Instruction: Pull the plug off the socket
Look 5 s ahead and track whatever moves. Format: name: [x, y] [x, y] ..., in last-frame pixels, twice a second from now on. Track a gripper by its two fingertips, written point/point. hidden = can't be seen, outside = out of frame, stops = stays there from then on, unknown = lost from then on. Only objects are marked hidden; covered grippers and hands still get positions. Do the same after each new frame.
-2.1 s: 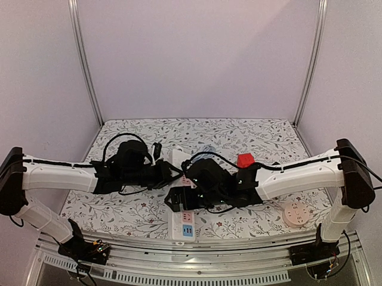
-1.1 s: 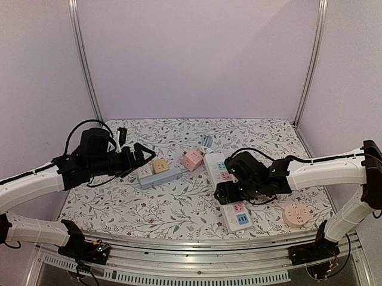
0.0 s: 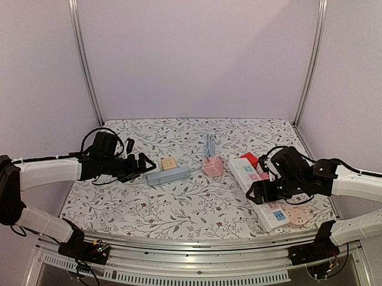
white power strip with coloured sockets: [258, 194] [253, 190] [248, 196] [252, 196] [256, 194] [256, 194] [254, 197] stops
light blue power strip: [168, 176] [164, 175] [161, 173] [161, 173] [162, 173] [176, 173] [193, 176] [194, 176] [195, 177] [209, 185] [210, 187]
white cube plug: [153, 167] hidden [148, 161] [146, 163] [147, 164] [160, 164] [176, 172] [176, 174] [177, 175] [195, 190] [196, 192]
tan cube plug: [169, 164] [169, 163] [164, 161] [162, 161] [163, 161] [177, 162] [190, 165] [191, 166] [192, 167] [200, 176] [201, 177]
pink cube socket: [213, 167] [204, 176] [204, 170] [212, 167] [219, 166] [221, 165] [229, 160] stops
red cube socket: [249, 162] [248, 162] [248, 163] [248, 162] [251, 160] [252, 160] [257, 159] [257, 159] hidden [257, 159] [257, 159]
robot's left gripper: [140, 174]/[156, 166] [158, 166]/[173, 163] [141, 159]/[158, 153] [136, 159]/[150, 150] [140, 169]/[151, 158] [153, 164]/[158, 157] [172, 181]/[179, 177] [165, 158]/[176, 156] [170, 172]/[183, 170] [185, 196]/[198, 197] [175, 188]/[188, 188]
robot's right gripper: [247, 195]/[265, 192] [245, 190]/[259, 186] [236, 199]/[254, 192] [240, 196]/[259, 192] [245, 193]/[264, 190] [245, 192]/[264, 190] [247, 185]/[270, 183] [243, 178]/[267, 175] [226, 180]/[250, 177] [217, 185]/[239, 185] [207, 188]/[223, 190]

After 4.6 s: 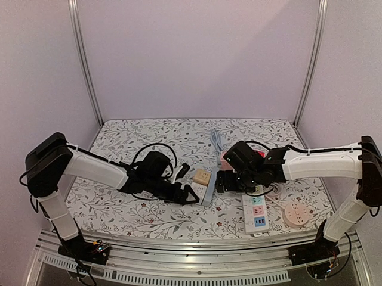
light blue power strip: [211, 187] [210, 187] [209, 187] [208, 187] [201, 184] [201, 183] [201, 183] [201, 183] [200, 183] [198, 182] [197, 184]
white cube plug: [198, 192] [196, 192] [194, 192] [193, 191] [186, 185] [186, 185] [185, 186] [185, 186] [183, 185] [180, 183] [180, 183]
tan cube plug: [202, 178] [201, 177] [200, 177] [199, 176] [195, 173] [195, 173] [194, 173] [194, 173] [193, 173] stops
robot's left gripper: [185, 199]/[198, 200] [173, 188]/[187, 188] [166, 194]/[181, 193] [165, 193]/[180, 192] [166, 193]/[181, 189] [170, 194]/[185, 188] [166, 186]/[180, 179] [157, 190]/[171, 183] [156, 190]/[170, 183] [156, 190]/[170, 183] [163, 190]/[175, 183]
robot's right gripper: [216, 186]/[237, 186] [206, 188]/[223, 190] [207, 185]/[221, 188] [207, 184]/[214, 185] [203, 191]/[204, 191] [207, 203]/[210, 204] [201, 178]/[214, 175] [193, 178]/[207, 170] [189, 176]/[202, 167] [188, 175]/[197, 168] [192, 176]/[203, 169]

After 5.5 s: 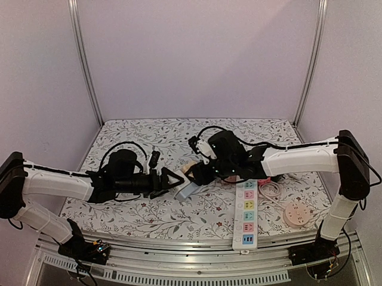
white power strip with coloured sockets: [246, 211] [248, 212] [254, 216] [259, 219] [260, 220] [265, 221] stops
light blue power strip: [194, 187] [201, 195] [204, 202] [207, 207] [209, 212] [209, 210] [210, 210] [210, 209] [210, 210] [208, 215] [204, 217]
white cube plug: [178, 183] [184, 193] [188, 200] [192, 204] [194, 208] [194, 207] [196, 206] [195, 203] [195, 204] [193, 208] [189, 212]
tan cube plug: [190, 170] [195, 179] [200, 185] [204, 190] [206, 193] [207, 192] [209, 191] [209, 190] [209, 191] [207, 196] [202, 202]
robot's left gripper: [172, 188]/[184, 181] [177, 187]/[184, 182] [182, 193]/[190, 191] [186, 195]/[195, 195] [188, 201]/[197, 200] [188, 197]/[197, 197] [187, 199]/[199, 199] [191, 206]/[202, 206] [193, 205]/[201, 203] [192, 208]/[200, 205] [187, 211]/[195, 210]
robot's right gripper: [186, 175]/[197, 169] [191, 182]/[202, 175] [197, 190]/[208, 183] [202, 193]/[213, 187] [201, 200]/[213, 191] [204, 195]/[218, 189] [205, 196]/[218, 188] [204, 194]/[217, 186] [205, 195]/[217, 187] [202, 199]/[213, 189] [201, 190]/[213, 183]

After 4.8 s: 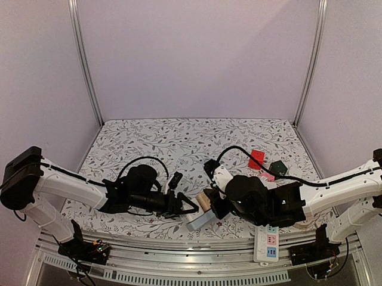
light blue power strip: [207, 217] [200, 218] [198, 218] [197, 217] [196, 217] stops
white cube plug: [192, 211] [186, 213] [183, 215] [182, 214] [183, 213] [183, 212] [183, 212] [182, 211] stops
tan cube plug: [205, 201] [198, 202] [195, 203] [195, 202] [195, 202] [195, 200] stops
robot's left gripper: [189, 211]/[197, 208] [182, 210]/[191, 213] [180, 211]/[189, 217] [178, 211]/[188, 217] [178, 208]/[188, 214] [177, 206]/[187, 211] [178, 207]/[189, 213] [177, 206]/[187, 212] [173, 205]/[183, 209] [175, 205]/[184, 211] [176, 207]/[186, 214]
robot's right gripper: [204, 191]/[210, 186] [200, 193]/[216, 185] [191, 203]/[208, 193] [191, 205]/[203, 199] [191, 204]/[204, 199] stops

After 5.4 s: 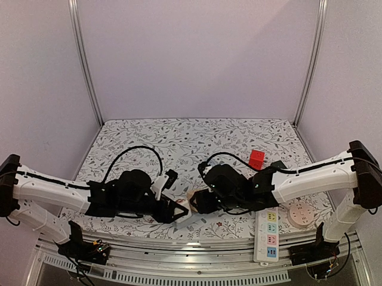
light blue power strip: [195, 216] [193, 214] [193, 212] [193, 211] [191, 210] [186, 211] [181, 213] [179, 212] [180, 211] [181, 207] [182, 204]
white cube plug: [181, 211] [179, 207] [178, 206] [177, 206] [176, 204] [172, 205] [166, 208] [165, 208] [166, 207] [167, 203] [167, 200]
tan cube plug: [196, 199] [195, 196] [194, 194] [192, 193] [192, 190] [201, 189] [221, 185] [242, 172] hidden hidden [291, 184]
robot's left gripper: [176, 205]/[186, 211] [175, 203]/[183, 205] [175, 200]/[184, 204] [173, 201]/[182, 207] [170, 199]/[179, 202] [163, 205]/[173, 208] [161, 204]/[171, 208] [160, 205]/[170, 206] [160, 205]/[170, 205] [160, 203]/[170, 204] [162, 198]/[172, 198]
robot's right gripper: [193, 200]/[207, 196] [193, 196]/[207, 192] [194, 191]/[208, 188] [190, 192]/[204, 189] [189, 190]/[203, 186] [203, 190]/[217, 185] [209, 186]/[224, 182] [252, 166]/[267, 164] [286, 175]/[300, 177] [285, 180]/[298, 183] [284, 181]/[299, 185]

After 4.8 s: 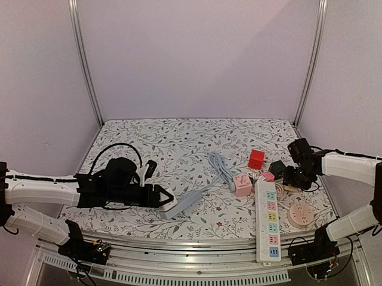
light blue power strip: [181, 204] [182, 204] [181, 200] [181, 195] [182, 193] [185, 190] [190, 191] [193, 192] [196, 191] [196, 190] [197, 188]
white cube plug: [167, 200] [168, 200] [167, 197] [166, 193] [166, 193] [169, 190] [176, 190] [180, 191] [182, 191] [183, 190] [184, 188]
robot's left gripper: [162, 198]/[172, 197] [163, 198]/[173, 196] [161, 195]/[171, 193] [161, 191]/[171, 189] [160, 190]/[169, 189] [165, 188]/[173, 187] [171, 188]/[180, 187] [176, 190]/[184, 188] [178, 189]/[187, 188] [179, 188]/[188, 187] [179, 186]/[188, 185]
robot's right gripper: [286, 181]/[298, 184] [282, 181]/[302, 186] [284, 164]/[303, 172] [247, 170]/[267, 177] [210, 182]/[230, 188] [192, 181]/[212, 189] [191, 184]/[209, 190] [191, 183]/[204, 188] [193, 182]/[201, 186] [194, 181]/[201, 185] [196, 179]/[202, 183]

